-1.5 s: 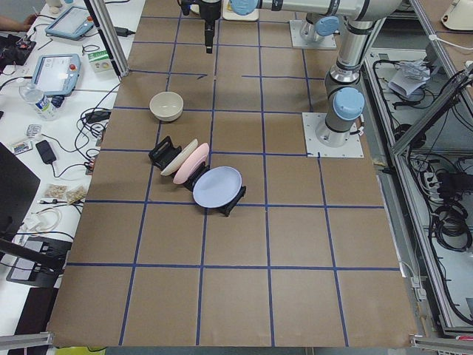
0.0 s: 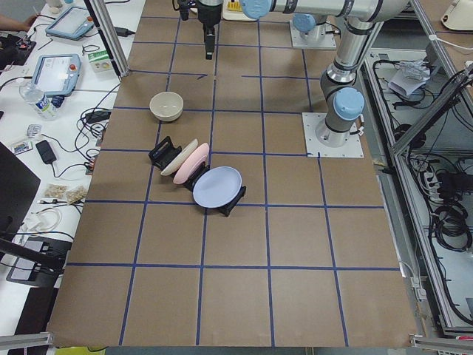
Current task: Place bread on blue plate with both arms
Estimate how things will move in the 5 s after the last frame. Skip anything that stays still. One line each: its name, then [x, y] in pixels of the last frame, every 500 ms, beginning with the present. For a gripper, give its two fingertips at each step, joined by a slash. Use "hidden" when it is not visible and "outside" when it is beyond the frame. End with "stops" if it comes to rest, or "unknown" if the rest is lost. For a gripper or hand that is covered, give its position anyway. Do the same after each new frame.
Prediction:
blue plate: [217, 187] [217, 187] [217, 187] [217, 187] [217, 187] [217, 187] [221, 182] [227, 176] [233, 169] [219, 124] [204, 83]
right gripper: [209, 60]/[209, 56] [217, 104]/[220, 99] [226, 148]/[231, 143] [231, 179]/[237, 174] [234, 198]/[239, 193] [234, 200]/[238, 196] [238, 196]/[242, 192] [243, 188]/[247, 184] [249, 180]/[252, 177] [230, 137]/[233, 134] [212, 97]/[214, 94]

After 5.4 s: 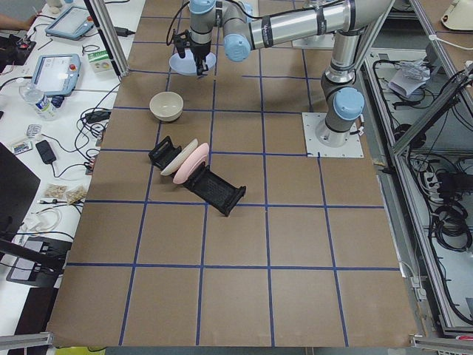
blue plate: [192, 62] [200, 67] [207, 71] stops
yellow ridged bread: hidden hidden [215, 3] [214, 21] [213, 44] [211, 67] stops
right gripper: [200, 75]/[201, 73] [207, 79]/[208, 77] [214, 83]/[215, 80] [218, 73]/[219, 70] [222, 59]/[222, 56] [225, 45]/[225, 42] [225, 45]/[225, 42] [224, 47]/[224, 44] stops
left gripper: outside outside [219, 5]/[219, 1] [217, 23]/[217, 18] [215, 46]/[214, 41] [212, 69]/[211, 64] [211, 69]/[211, 63] outside outside outside outside

